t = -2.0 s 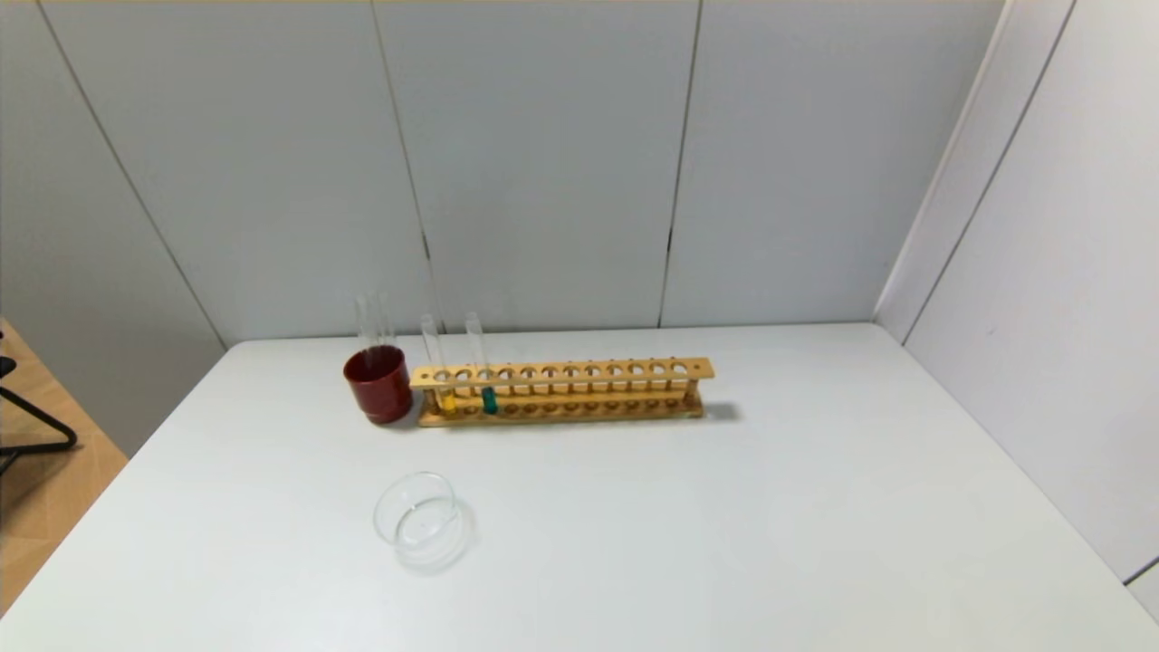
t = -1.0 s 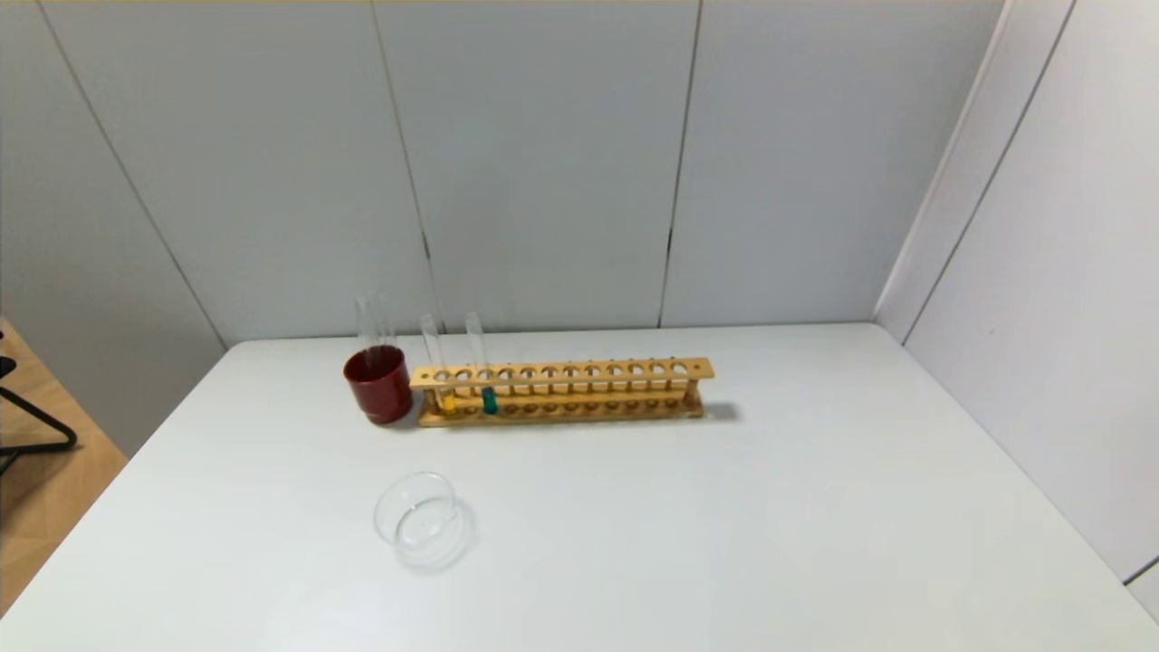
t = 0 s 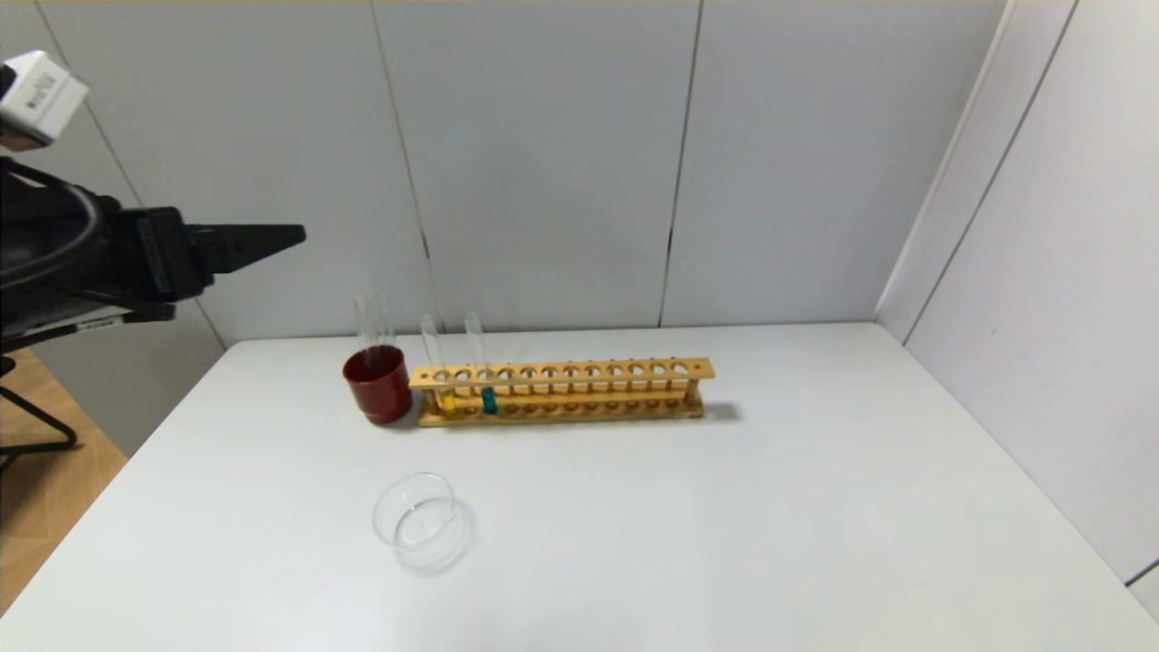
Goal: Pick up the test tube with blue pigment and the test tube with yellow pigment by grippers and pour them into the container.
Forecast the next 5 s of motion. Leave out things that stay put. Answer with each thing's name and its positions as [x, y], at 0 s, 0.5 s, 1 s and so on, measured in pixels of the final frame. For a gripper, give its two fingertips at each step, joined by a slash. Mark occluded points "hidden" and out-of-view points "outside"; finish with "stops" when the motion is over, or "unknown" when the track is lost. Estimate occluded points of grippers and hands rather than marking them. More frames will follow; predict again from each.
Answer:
robot's left gripper: [194, 224]/[288, 221] [296, 268]/[372, 265] [350, 310]/[418, 312] [376, 338]/[440, 341] [397, 338]/[458, 343] [404, 344]/[464, 348] [404, 348]/[465, 353] [404, 345]/[466, 351] [406, 343]/[468, 350] [419, 345]/[458, 349] [437, 347]/[447, 348]

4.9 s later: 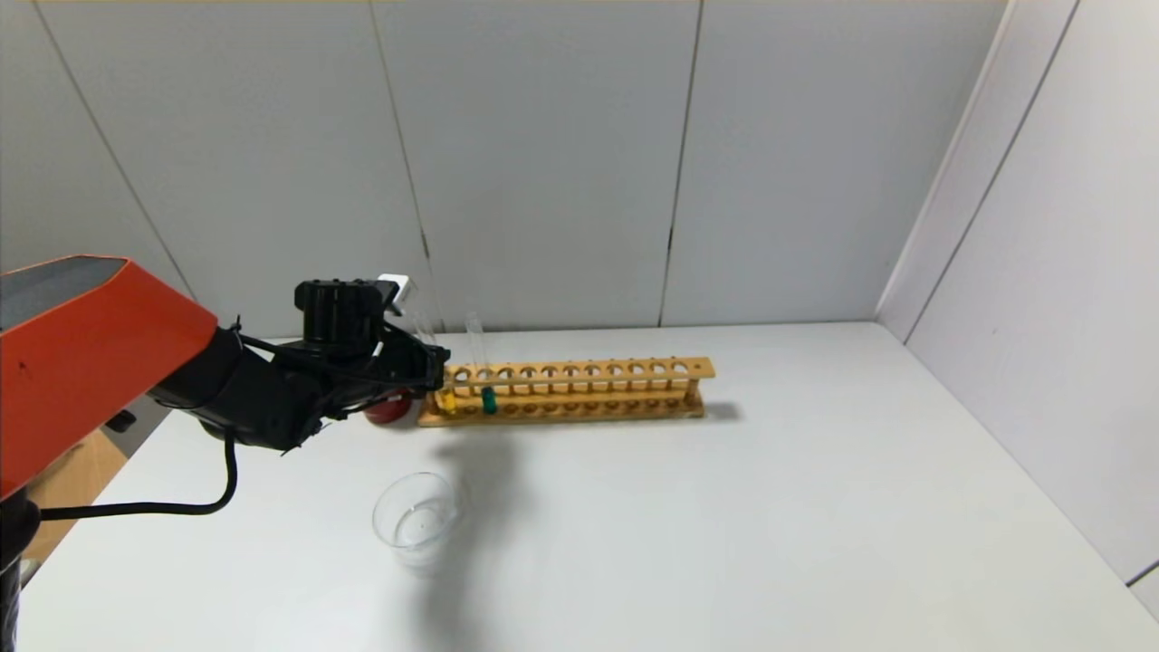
test tube with yellow pigment: [436, 364] [426, 329] [409, 290] [360, 263] [330, 295] [302, 332] [273, 369] [292, 373] [295, 368] [303, 388] [310, 400]
robot's left gripper: [437, 347]/[446, 348] [427, 318]/[437, 319] [412, 272]/[423, 274] [365, 238]/[379, 240] [299, 295]/[315, 299] [270, 320]/[287, 324] [286, 344]/[299, 352] [307, 353]/[315, 366] [308, 353]/[312, 369] [316, 378]/[321, 393] [325, 389]/[329, 403]

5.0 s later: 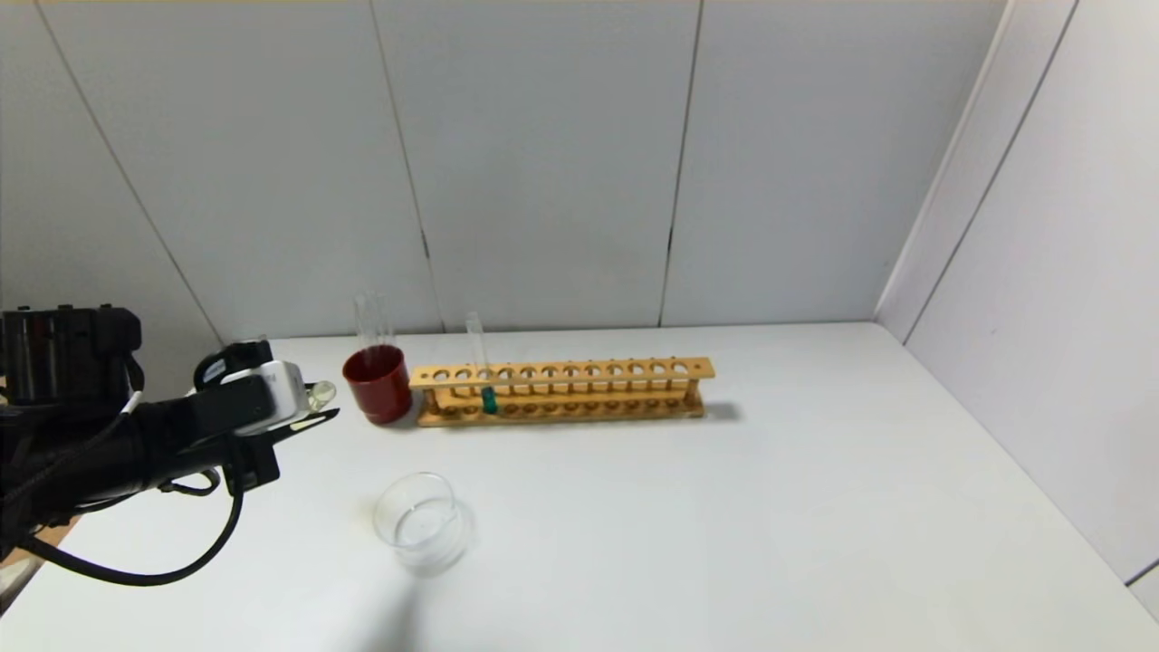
test tube with yellow pigment: [310, 400] [315, 426] [323, 430] [330, 446] [329, 436] [336, 428] [347, 424] [357, 420] [364, 412] stops
robot's left gripper: [325, 389]/[329, 403] [334, 427]/[336, 442] [342, 413]/[342, 427] [346, 434]/[345, 448] [343, 425]/[341, 437] [351, 416]/[349, 428] [369, 414]/[367, 426] [370, 416]/[367, 428] [380, 403]/[376, 414] stops

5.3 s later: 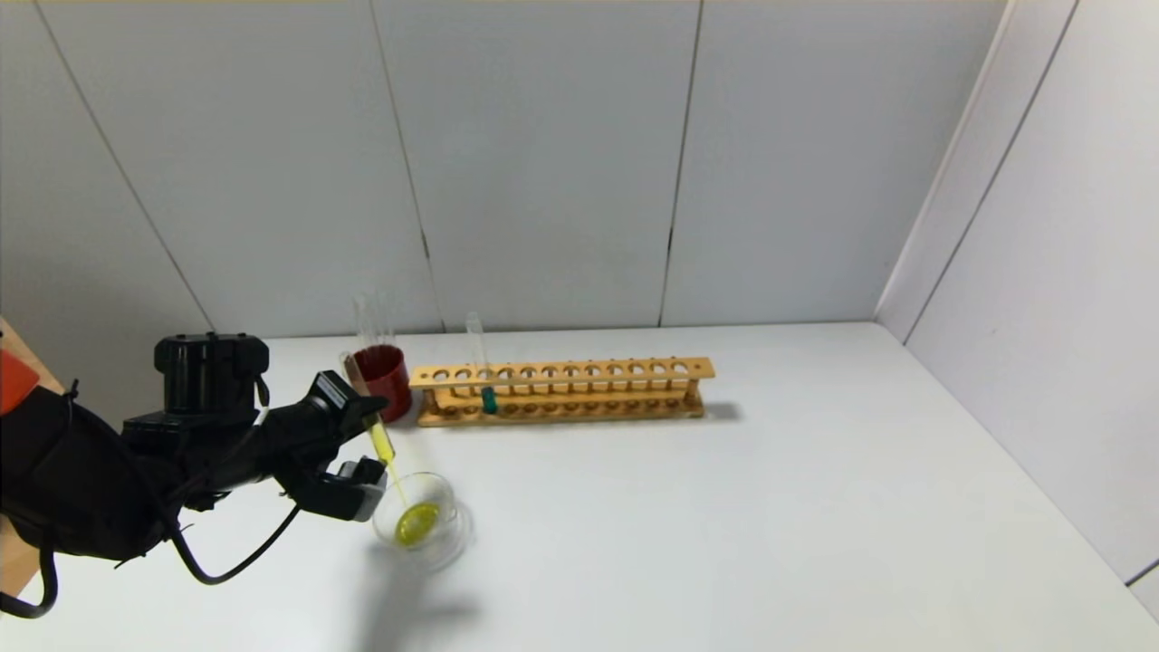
test tube with yellow pigment: [369, 407] [366, 411] [371, 411] [369, 401] [368, 391] [365, 380] [360, 365] [357, 363] [348, 362] [329, 355] [311, 352]
robot's left gripper: [383, 402]/[378, 412] [380, 405]/[375, 415] [386, 406]/[381, 416] [386, 399]/[379, 407] [382, 388]/[375, 395] [383, 377]/[376, 384] [377, 365]/[369, 371] [375, 361]/[367, 367] [364, 367]/[356, 375] [326, 347]/[326, 361] [318, 348]/[327, 359]

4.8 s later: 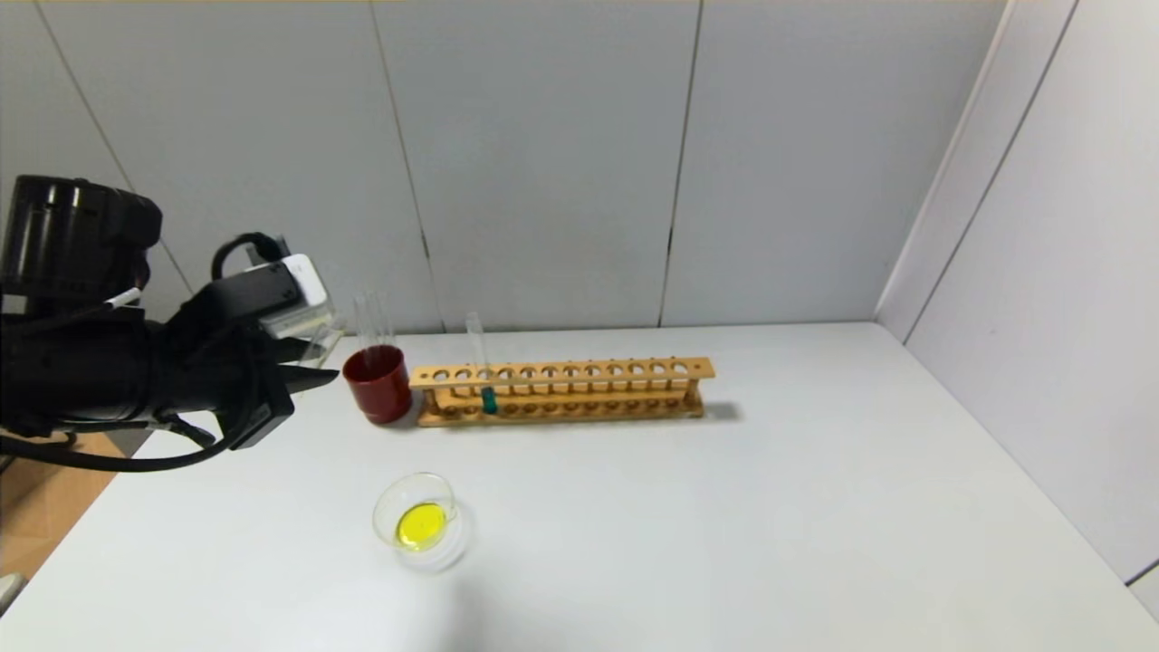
test tube with yellow pigment: [317, 351] [305, 347] [316, 319] [348, 311] [356, 324] [372, 344] [382, 357] stops
robot's left gripper: [321, 345]/[327, 359] [310, 321]/[320, 327] [317, 300]/[327, 304] [349, 285]/[358, 288] [361, 301]/[370, 304] [361, 313]/[377, 319] [339, 294]/[391, 317] [323, 282]/[388, 307] [348, 317]/[413, 344] [402, 350]/[463, 379] [433, 355]/[491, 380]

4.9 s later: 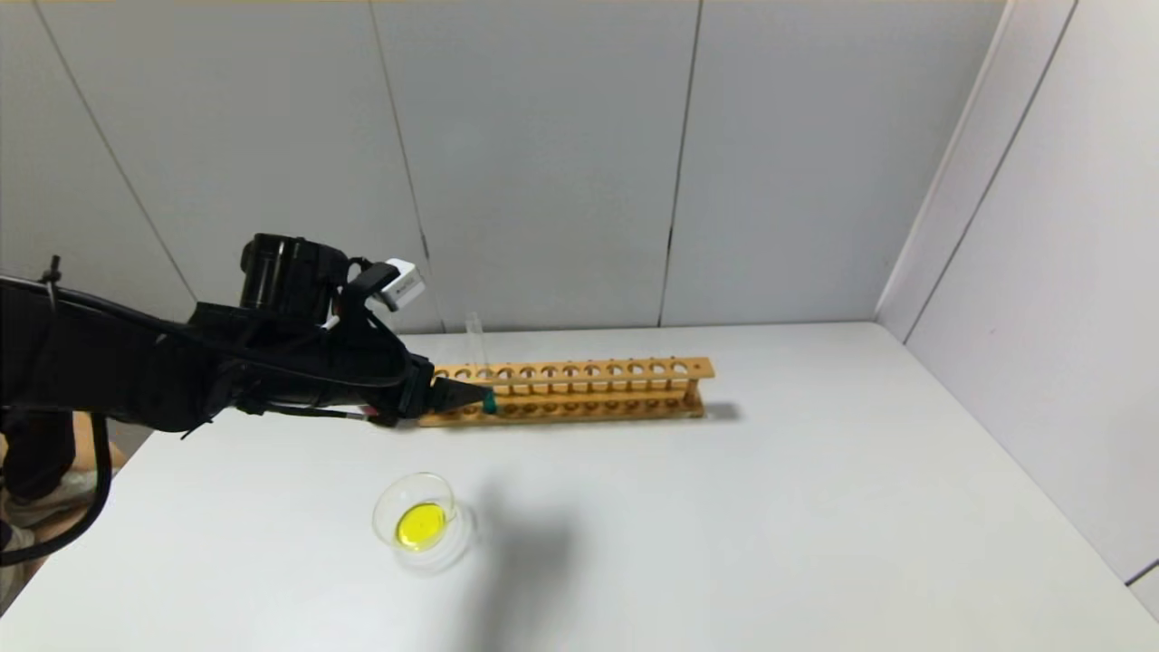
test tube with blue pigment: [482, 364] [482, 364] [482, 364] [482, 364] [483, 364] [482, 349] [475, 302] [456, 248] [383, 230] [316, 274] [294, 352]
robot's left gripper: [426, 356]/[484, 384] [443, 343]/[501, 360] [457, 347]/[514, 362] [469, 346]/[509, 356] [497, 348]/[506, 350] [498, 332]/[508, 335] [497, 275]/[507, 278] [471, 210]/[484, 215] [397, 205]/[409, 213] [332, 249]/[345, 260] [315, 331]/[326, 345]

